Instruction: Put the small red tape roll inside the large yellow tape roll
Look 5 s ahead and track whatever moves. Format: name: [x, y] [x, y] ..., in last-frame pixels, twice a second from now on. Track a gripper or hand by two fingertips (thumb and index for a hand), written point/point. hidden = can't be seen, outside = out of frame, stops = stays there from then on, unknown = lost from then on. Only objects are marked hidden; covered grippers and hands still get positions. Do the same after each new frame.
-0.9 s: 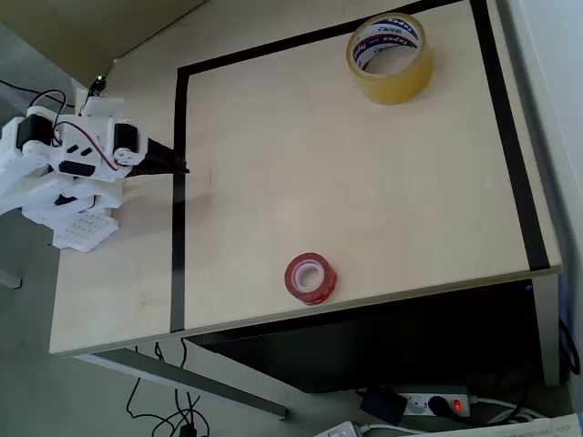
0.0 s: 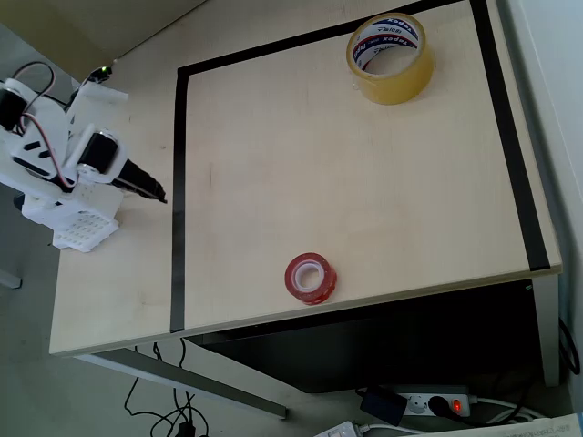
small red tape roll: [311, 279] [311, 279] [311, 279] [311, 279] [308, 280] [303, 216] [329, 73] [353, 51] [374, 62] [386, 69] [386, 69]
gripper: [167, 197]/[167, 197] [214, 268]/[224, 272] [240, 273]/[270, 279] [260, 275]/[291, 279] [273, 279]/[305, 284] [274, 236]/[282, 236] [321, 72]/[325, 65] [355, 48]/[358, 41] [359, 60]/[367, 43] [336, 98]/[336, 98] [216, 75]/[216, 75]

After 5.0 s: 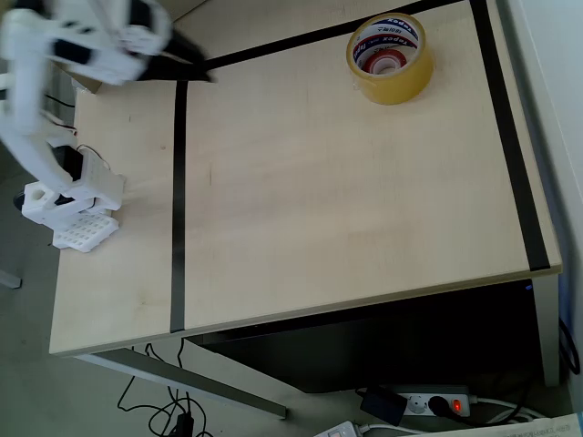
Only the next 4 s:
human hand: outside outside outside outside outside outside [96, 13]/[164, 11] [167, 6]/[238, 6] outside
gripper: [216, 75]/[216, 75] [149, 118]/[149, 118] [189, 164]/[189, 164] [193, 182]/[193, 182] [193, 177]/[193, 177] [190, 146]/[190, 146] [192, 153]/[192, 153] [190, 148]/[190, 148] [190, 147]/[190, 147]

